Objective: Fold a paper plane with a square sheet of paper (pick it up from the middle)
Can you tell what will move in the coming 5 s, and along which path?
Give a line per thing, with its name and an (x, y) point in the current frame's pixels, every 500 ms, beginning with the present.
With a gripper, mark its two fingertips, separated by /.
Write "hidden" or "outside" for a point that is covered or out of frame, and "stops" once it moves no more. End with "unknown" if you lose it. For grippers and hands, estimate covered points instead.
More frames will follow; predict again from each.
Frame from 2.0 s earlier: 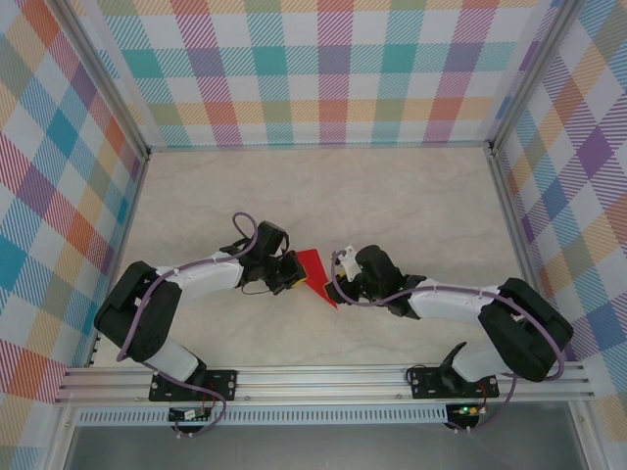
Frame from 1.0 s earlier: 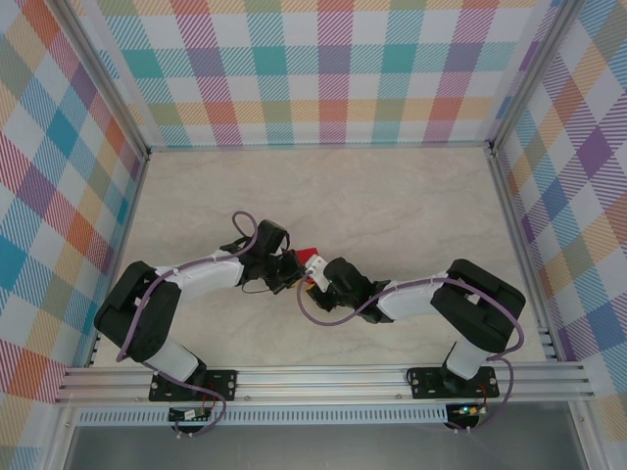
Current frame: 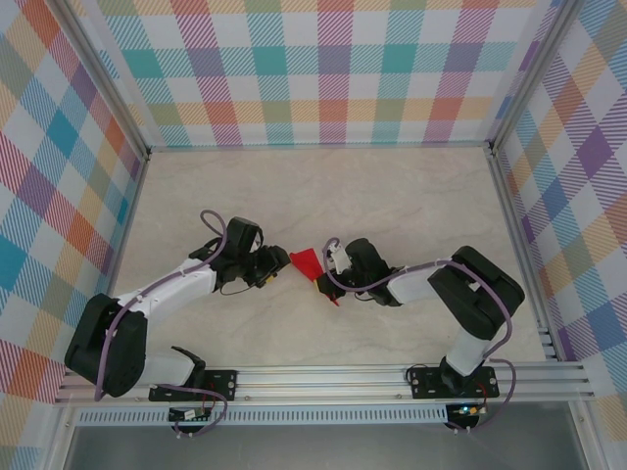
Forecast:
robot's left gripper: (276, 273)/(288, 263) (285, 273)/(296, 265) (295, 274)/(304, 267) (298, 272)/(305, 267) (303, 271)/(310, 266) (308, 270)/(314, 267) (312, 271)/(317, 268) stops
robot's right gripper: (315, 283)/(315, 283) (316, 279)/(316, 279) (318, 273)/(318, 273) (319, 274)/(319, 274) (321, 276)/(321, 276) (322, 277)/(322, 277) (323, 278)/(323, 278) (322, 278)/(322, 278) (322, 278)/(324, 280) (325, 281)/(329, 283) (328, 281)/(333, 281)

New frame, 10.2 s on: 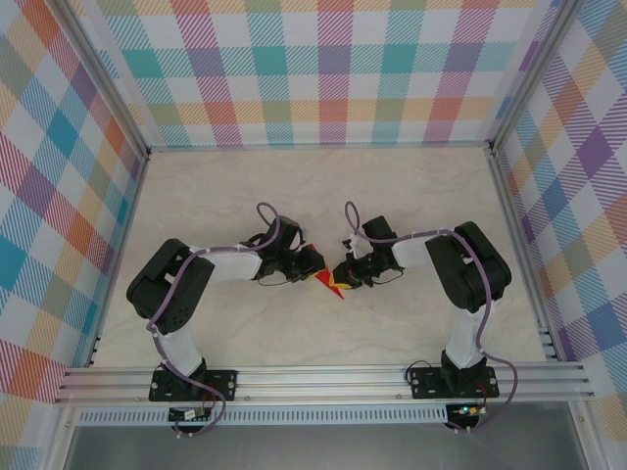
robot's right gripper: (331, 284)/(332, 284) (331, 283)/(332, 283) (333, 288)/(337, 289) (336, 290)/(337, 290) (337, 289)/(339, 289) (326, 286)/(330, 286) (329, 290)/(332, 290) (333, 289)/(336, 288) (335, 294)/(339, 294) (341, 292)/(344, 292) (337, 290)/(340, 290)

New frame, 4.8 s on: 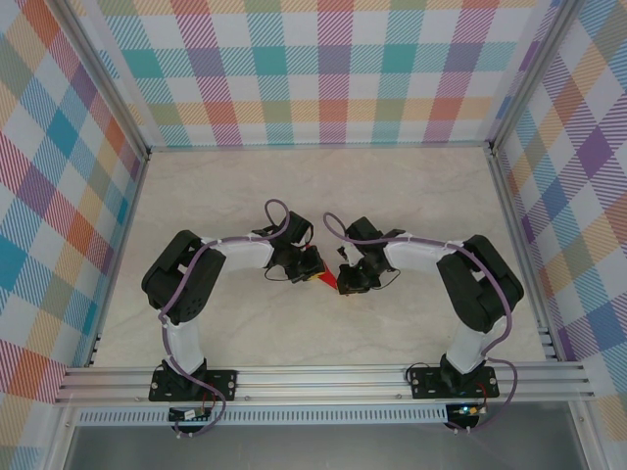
robot's left gripper: (320, 274)/(321, 273) (320, 274)/(322, 273) (320, 274)/(322, 273) (321, 273)/(324, 271) (326, 276)/(330, 275) (332, 281)/(335, 280) (330, 280)/(332, 279) (326, 277)/(328, 276) stops
robot's right gripper: (341, 292)/(344, 292) (333, 291)/(336, 291) (338, 289)/(341, 289) (339, 291)/(341, 291) (339, 291)/(340, 292) (339, 292)/(340, 292) (339, 291)/(340, 292) (339, 291)/(340, 291) (329, 282)/(331, 282) (332, 286)/(334, 286) (337, 290)/(338, 290)

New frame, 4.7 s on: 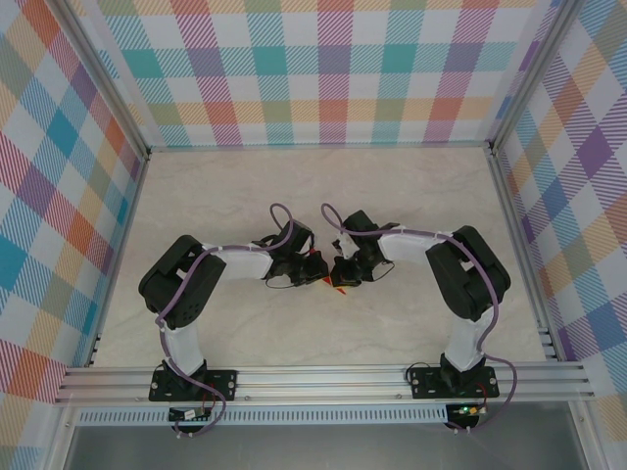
robot's left gripper: (324, 275)/(326, 275) (324, 275)/(326, 275) (324, 275)/(326, 275) (324, 274)/(326, 274) (320, 271)/(323, 270) (314, 268)/(317, 267) (312, 267)/(315, 266) (299, 258)/(302, 257) (294, 254)/(296, 254) (275, 243)/(277, 242) (319, 267)/(321, 266)

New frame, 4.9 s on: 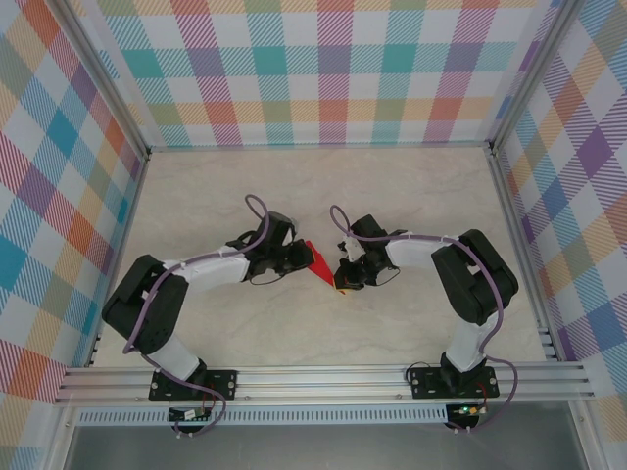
robot's left gripper: (310, 260)/(312, 259) (328, 276)/(330, 275) (319, 268)/(320, 268) (304, 259)/(305, 258) (304, 259)/(305, 258) (304, 259)/(305, 258) (304, 259)/(305, 258) (301, 258)/(306, 256) (291, 256)/(311, 250) (299, 260)/(319, 258) (299, 261)/(317, 259)
robot's right gripper: (337, 290)/(337, 290) (337, 290)/(337, 290) (337, 290)/(337, 290) (336, 288)/(337, 288) (325, 278)/(326, 278) (329, 286)/(330, 286) (343, 297)/(344, 297) (344, 279)/(358, 278) (351, 267)/(382, 265) (359, 263)/(392, 263) (361, 262)/(393, 263)

